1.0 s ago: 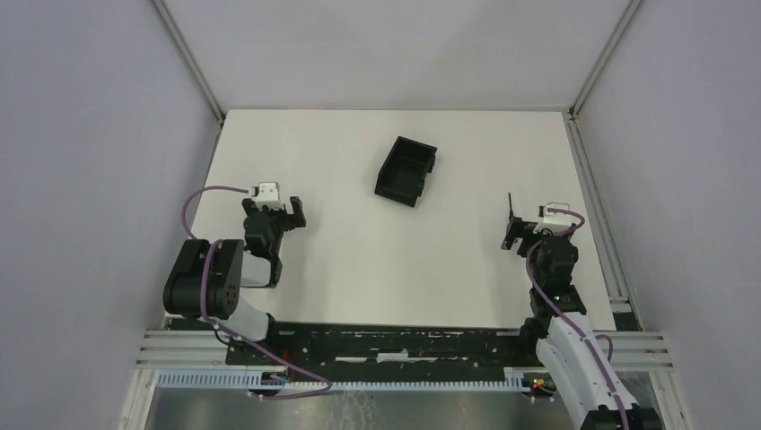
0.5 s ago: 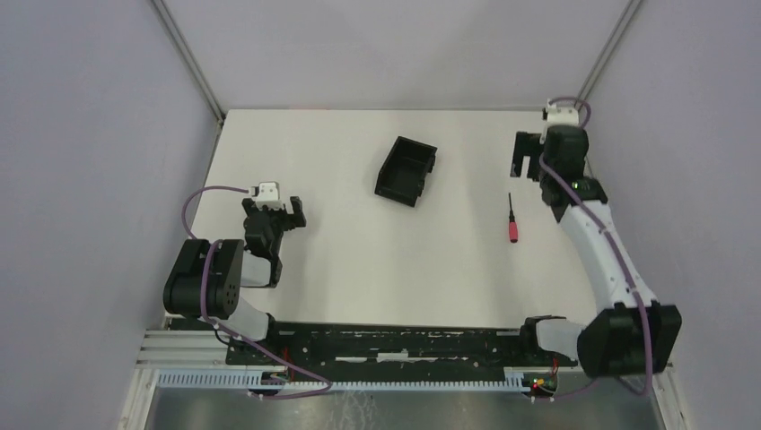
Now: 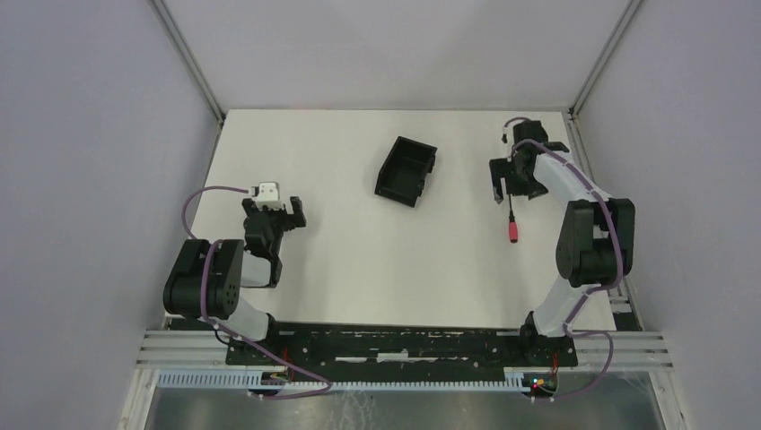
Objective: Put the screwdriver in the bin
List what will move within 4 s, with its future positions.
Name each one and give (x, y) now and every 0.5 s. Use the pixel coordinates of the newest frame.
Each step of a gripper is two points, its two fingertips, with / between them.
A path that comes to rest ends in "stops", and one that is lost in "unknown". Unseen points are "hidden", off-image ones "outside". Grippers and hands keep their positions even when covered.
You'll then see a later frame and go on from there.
red-handled screwdriver: (511, 219) (510, 209) (497, 167) (427, 152) (403, 166) (405, 175) stops
right gripper: (497, 201)/(535, 196) (504, 210)/(521, 208) (493, 175)/(503, 174) (423, 163)/(434, 162) (399, 171)/(410, 170) (394, 160)/(427, 161) (433, 160)/(481, 159) (478, 223)/(532, 224) (492, 248)/(546, 251)

